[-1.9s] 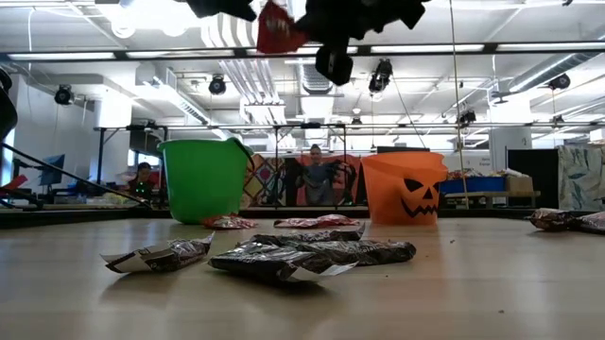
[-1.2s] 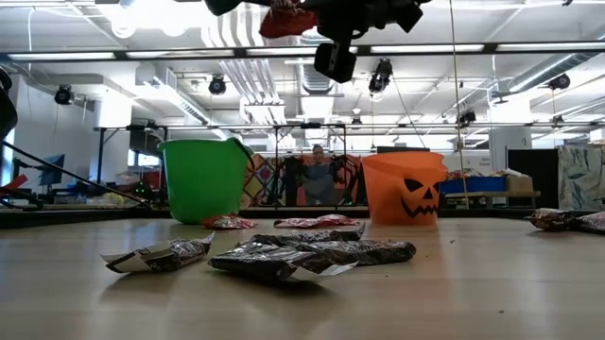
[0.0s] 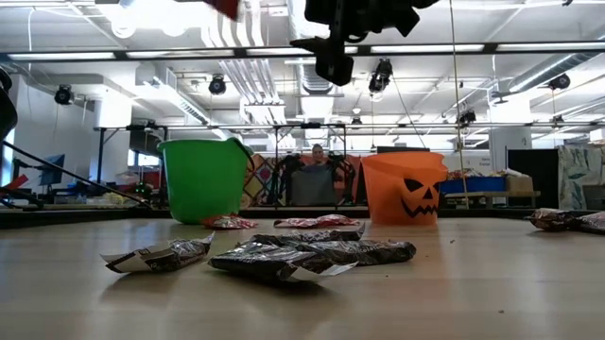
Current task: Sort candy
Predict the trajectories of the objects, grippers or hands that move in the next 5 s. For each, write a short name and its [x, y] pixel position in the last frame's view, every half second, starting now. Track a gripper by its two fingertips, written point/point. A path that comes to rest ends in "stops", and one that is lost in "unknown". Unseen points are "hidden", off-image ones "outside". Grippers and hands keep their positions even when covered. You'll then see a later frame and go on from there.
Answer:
brown candy packet: [590, 222] [590, 222] [590, 222] [590, 222] [590, 222] [590, 222] [590, 222] [590, 222] [590, 222] [564, 185] [499, 95]
robot's left gripper: outside outside outside outside outside outside outside outside outside outside [260, 29]/[259, 21]
robot's right gripper: outside/[292, 41] [292, 5]/[291, 48] [293, 6]/[295, 51] [363, 36]/[374, 81] [411, 21]/[423, 71] [481, 63]/[495, 86] [553, 131]/[584, 136] [597, 188]/outside outside outside [533, 90]/[540, 93]

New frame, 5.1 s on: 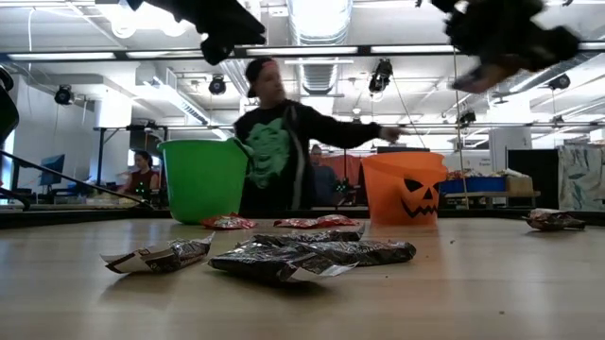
brown candy packet: [486, 76] [408, 100] hidden hidden hidden hidden hidden hidden hidden hidden hidden
red candy packet: [299, 223] [299, 223] [299, 223] [299, 223] [299, 223] [299, 223] [299, 223] [299, 222] [299, 145] [299, 49] [292, 3]
robot's left gripper: [263, 38]/[263, 30] [249, 75]/[249, 68] [233, 67]/[234, 59] [236, 64]/[237, 56] [248, 6]/outside outside outside outside outside outside outside
robot's right gripper: [491, 78]/[496, 81] [402, 117]/[406, 118] [401, 160]/[405, 160] [398, 154]/[409, 156] [342, 100]/[351, 107] [309, 120]/[319, 129] [303, 208]/[316, 210] [313, 234]/[317, 234] [306, 170]/[306, 170] [309, 28]/[309, 28] outside

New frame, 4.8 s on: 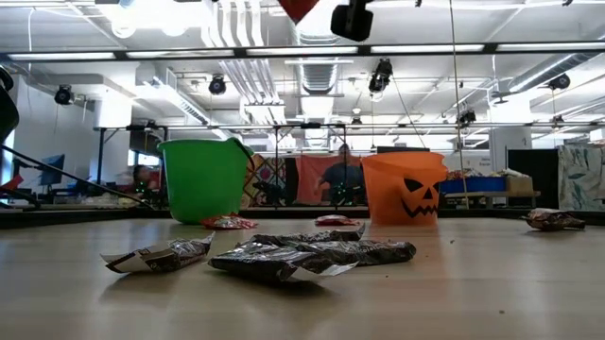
red candy packet: [298, 4] [283, 1] [278, 7] [285, 230] [285, 230] [285, 230] [285, 230] [287, 229] [294, 226] [289, 187] [265, 42]
robot's right gripper: outside outside outside outside [309, 88]/[309, 91] [314, 138]/[319, 150] [280, 204]/[292, 210] [289, 217]/[294, 217] [312, 240]/[315, 238] [300, 222]/[301, 222] [276, 12]/[276, 19]

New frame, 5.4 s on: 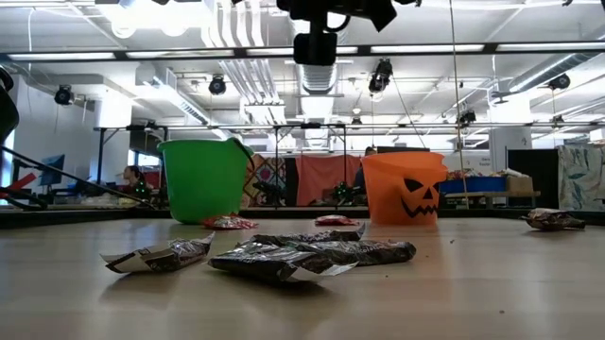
robot's right gripper: outside outside outside outside/[263, 26] outside/[261, 29] outside/[263, 18] outside/[302, 35] [424, 91]/[442, 104] [448, 112]/[463, 120] [547, 168]/[537, 171] [572, 217]/[549, 211]

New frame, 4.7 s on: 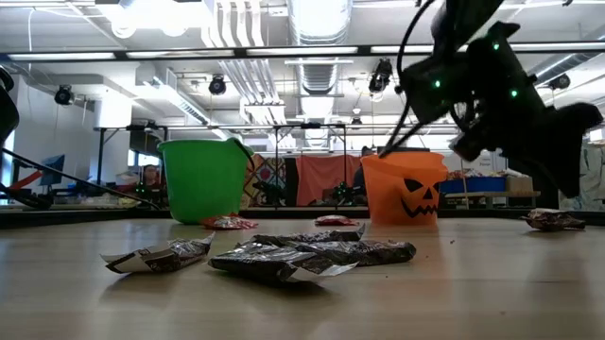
brown candy packet: [554, 220] [543, 216] [531, 212] [351, 90] [378, 109] [396, 130] hidden hidden hidden hidden hidden
robot's right gripper: [577, 195]/[560, 191] [570, 228]/[548, 222] [536, 216]/[533, 215] [333, 82]/[334, 86] [382, 116]/[385, 117] [389, 124]/[395, 125] [390, 125]/[404, 126] [347, 89]/[361, 98] [325, 90]/[339, 100] [315, 151]/[318, 151] [313, 199]/[315, 199]

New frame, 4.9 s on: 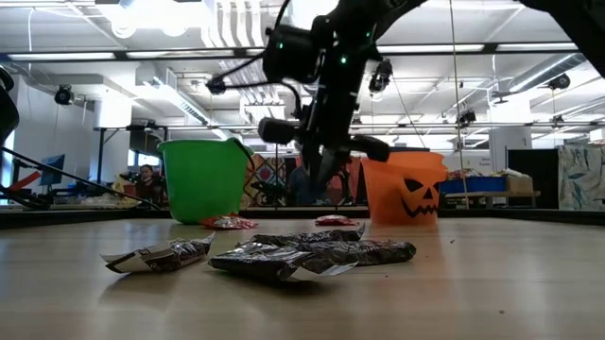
red candy packet: [337, 220] [337, 220] [337, 220] [341, 221] [353, 224] [363, 227] [363, 227] [363, 226] [353, 212] [316, 122] [283, 15]
robot's right gripper: [311, 194]/[313, 194] [316, 192]/[318, 192] [319, 211]/[321, 211] [323, 222]/[325, 222] [324, 231]/[326, 231] [359, 153]/[361, 154] [354, 177]/[367, 181] [353, 224]/[375, 222] [357, 237]/[368, 236] [315, 151]/[316, 151] outside

